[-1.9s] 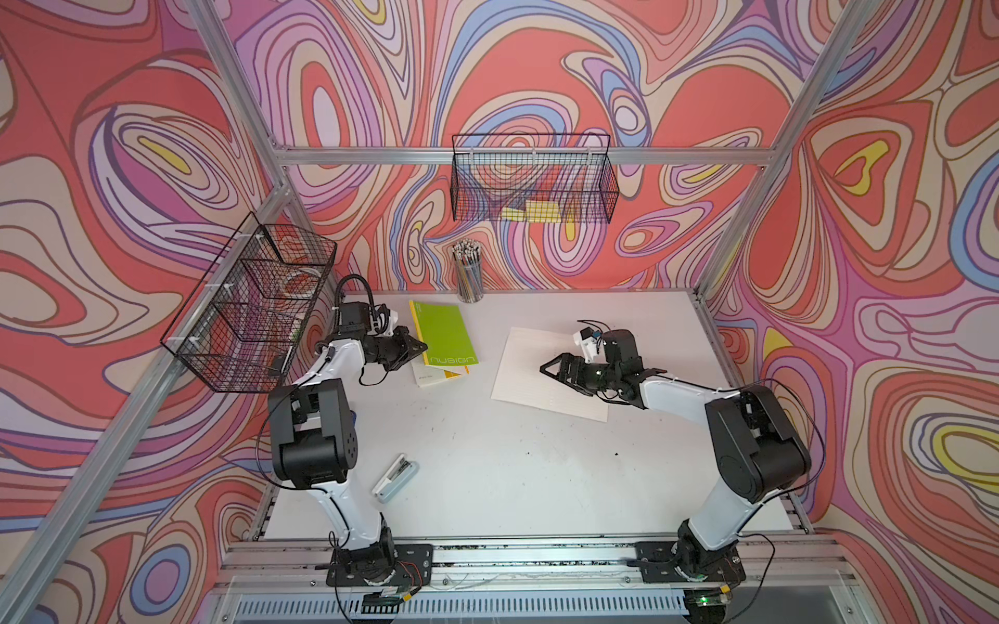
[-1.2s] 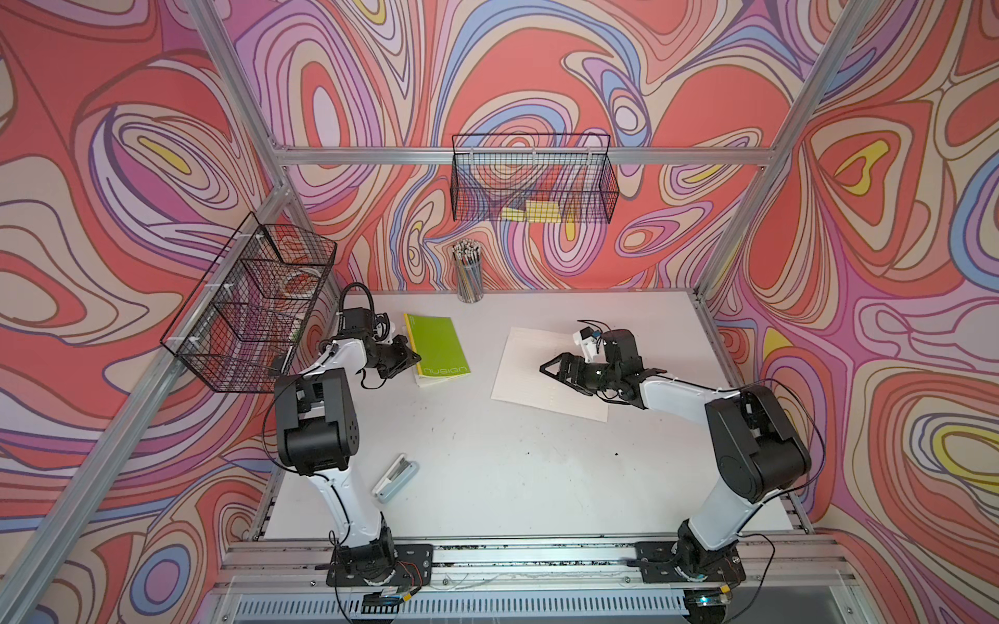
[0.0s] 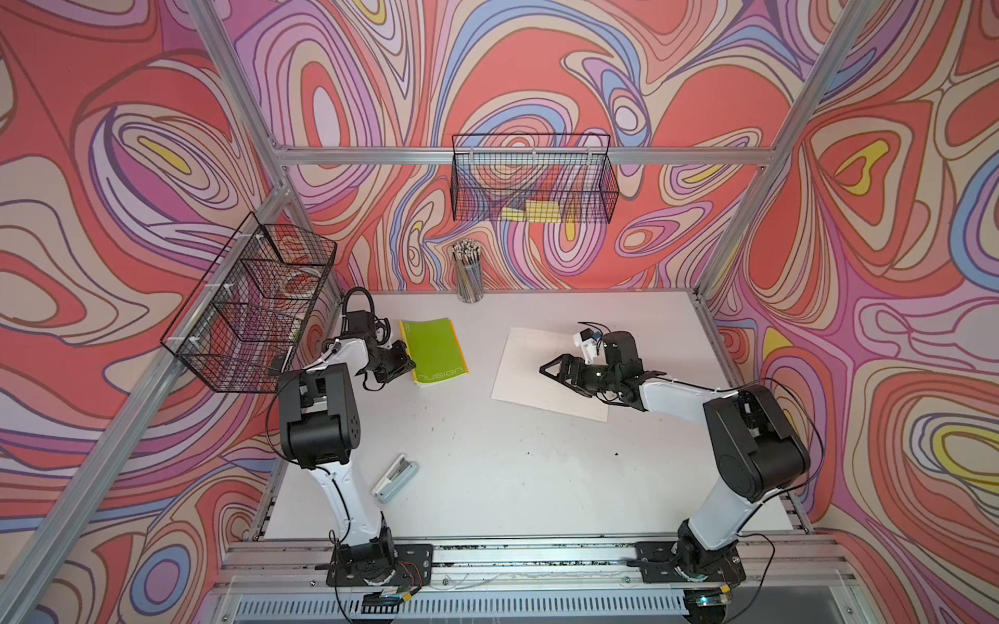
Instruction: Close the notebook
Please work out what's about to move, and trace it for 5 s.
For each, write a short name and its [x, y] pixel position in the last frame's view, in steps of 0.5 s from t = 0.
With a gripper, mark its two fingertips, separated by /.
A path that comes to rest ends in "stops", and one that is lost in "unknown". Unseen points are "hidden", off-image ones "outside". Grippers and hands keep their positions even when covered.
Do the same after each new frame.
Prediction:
robot's left gripper: [413, 367]/[414, 366] [414, 367]/[418, 364] [408, 370]/[418, 364] [421, 347]/[434, 341] [457, 372]/[474, 366] [505, 404]/[524, 395] [514, 412]/[527, 400] [510, 410]/[518, 396] [511, 411]/[519, 397] [518, 408]/[522, 395] [520, 403]/[523, 393]
robot's right gripper: [541, 369]/[560, 380] [541, 369]/[560, 380] [541, 369]/[560, 380] [541, 369]/[560, 380] [557, 356]/[576, 368] [589, 355]/[609, 369] [589, 364]/[607, 380] [588, 366]/[605, 384] stops

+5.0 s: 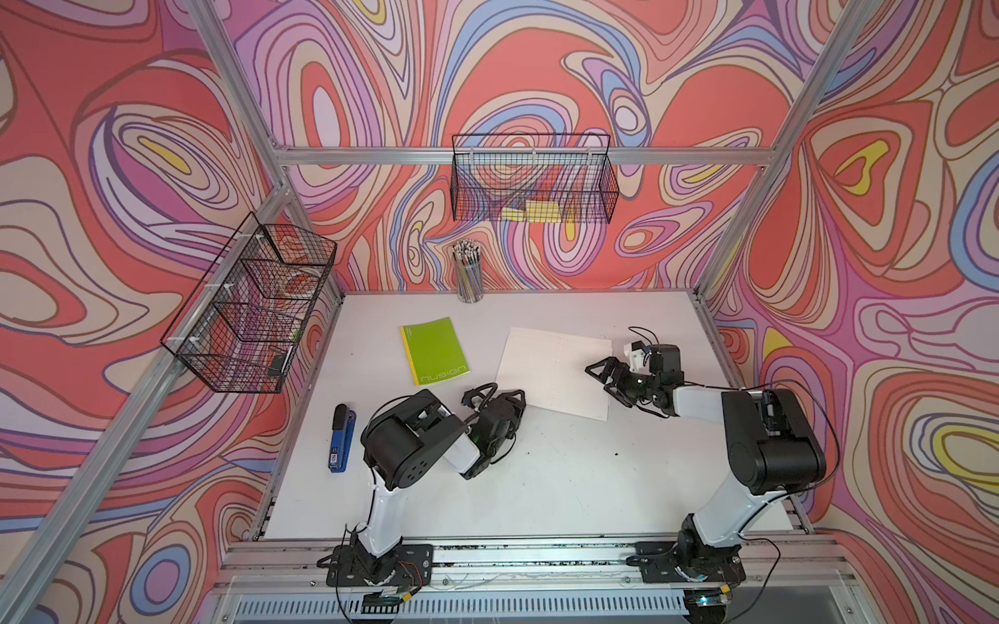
orange notebook with blue spine: [553, 373] [553, 373] [549, 381] [539, 374] [512, 367] [490, 371] [500, 375] [509, 380] [517, 384] stops
robot's left gripper: [520, 403]/[523, 393] [522, 398]/[522, 397] [516, 400]/[517, 400] [509, 375]/[510, 375] [478, 368]/[479, 368] [465, 373]/[466, 373] [489, 386]/[490, 387] [513, 406]/[513, 407] [517, 418]/[518, 419] [518, 422]/[519, 423] [518, 419]/[522, 426]
robot's right gripper: [586, 370]/[604, 388] [586, 370]/[604, 388] [587, 364]/[605, 381] [585, 365]/[604, 382] [581, 364]/[600, 381] [577, 359]/[596, 376] [573, 349]/[591, 365] [561, 347]/[579, 361] [544, 343]/[561, 357] [525, 351]/[543, 364] [521, 357]/[538, 370]

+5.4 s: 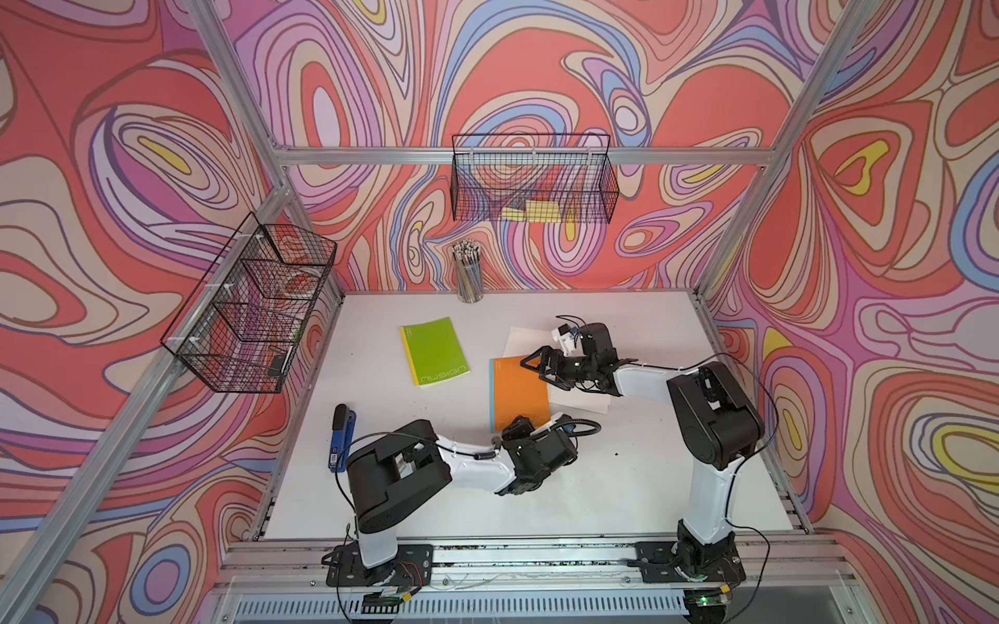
orange notebook with blue spine: [520, 393] [520, 393] [520, 393] [520, 393] [520, 393] [520, 394] [521, 396] [520, 392] [497, 368] [468, 343] [448, 331]
robot's left gripper: [520, 418]/[529, 432] [525, 412]/[540, 429] [493, 396]/[511, 405] [484, 401]/[498, 399] [486, 400]/[498, 395] [489, 396]/[500, 389] [497, 401]/[502, 397] [498, 399]/[499, 398] [483, 367]/[484, 366] [444, 342]/[445, 341] [426, 335]/[427, 334]

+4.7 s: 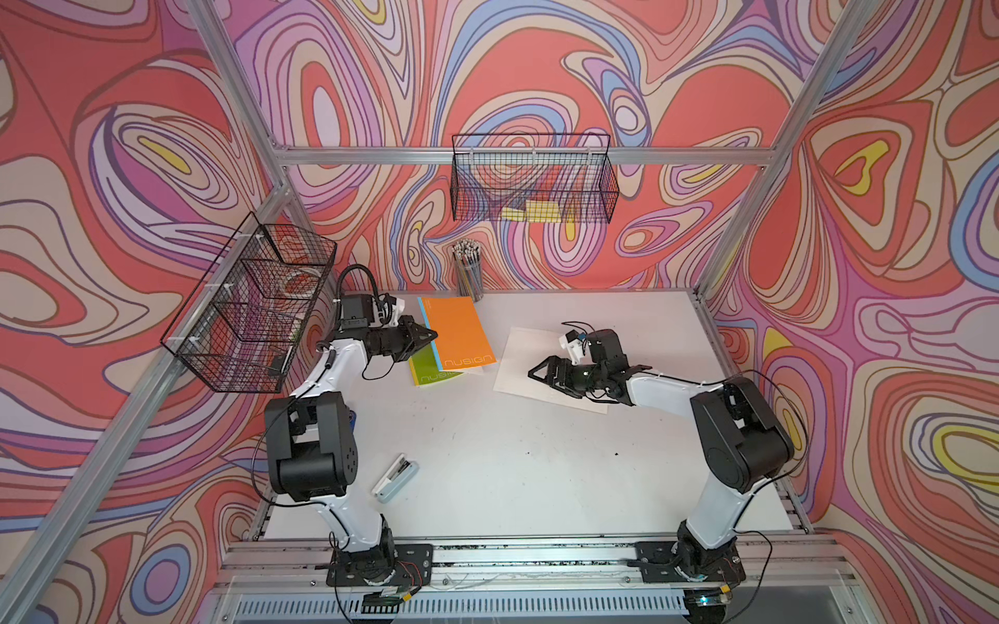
orange notebook with blue spine: [456, 334] [446, 332] [441, 336] [438, 344] stops
robot's left gripper: [435, 336]/[436, 335] [423, 338]/[424, 337] [421, 335]/[422, 334] [418, 347]/[419, 346] [413, 351]/[414, 350] [412, 350]/[413, 349] [413, 353]/[414, 352] [413, 354]/[414, 353] [412, 355]/[415, 353] [409, 358]/[416, 355] [414, 338]/[422, 335]

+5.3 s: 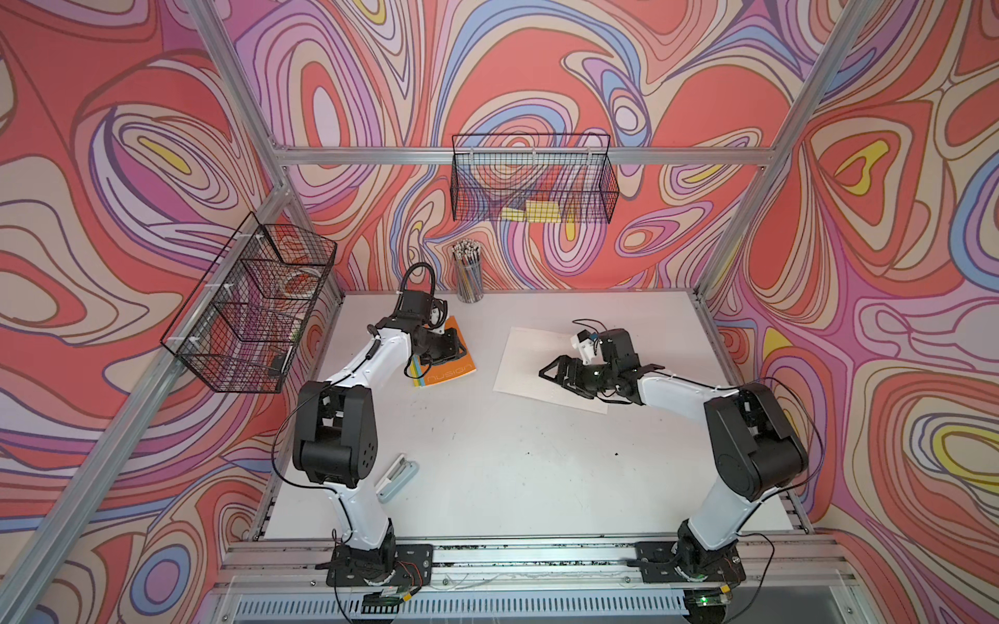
orange notebook with blue spine: [554, 368] [554, 368] [554, 368] [554, 368] [553, 368] [553, 368] [553, 368] [553, 368] [549, 370] [524, 367] [514, 367]
robot's left gripper: [457, 355]/[465, 352] [493, 389]/[504, 385] [502, 402]/[512, 395] [512, 405]/[521, 396] [516, 402]/[523, 393] [519, 398]/[524, 389] [521, 396]/[525, 388] [524, 392]/[524, 391] [522, 396]/[522, 395] [497, 386]/[497, 385] [493, 370]/[494, 370]
robot's right gripper: [540, 373]/[562, 384] [575, 356]/[596, 370] [575, 360]/[596, 373] [576, 367]/[597, 381] stops

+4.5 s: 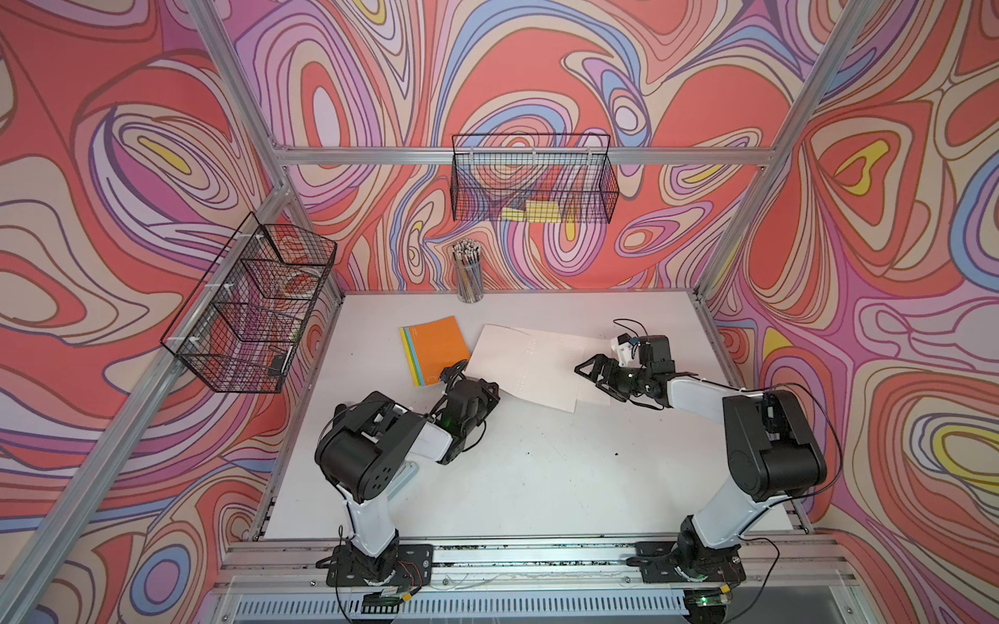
orange notebook with blue spine: [524, 367] [514, 367] [503, 367] [499, 371] [518, 371] [532, 381] [536, 391] stops
robot's left gripper: [497, 386]/[497, 385] [493, 370]/[494, 370] [471, 372]/[472, 372] [476, 378]/[476, 378] [500, 397]/[501, 397] [520, 417]/[521, 418] [528, 426]/[528, 426] [527, 430]/[528, 431] [529, 430]/[531, 434] [537, 435]/[544, 444] [515, 412]/[525, 419]
robot's right gripper: [576, 369]/[596, 384] [576, 372]/[597, 387] [576, 370]/[596, 386] [576, 368]/[596, 385] [575, 350]/[595, 366] [564, 345]/[584, 359] [554, 345]/[573, 359] [543, 363]/[562, 377] [543, 371]/[562, 386] [542, 377]/[562, 392] [542, 380]/[563, 394]

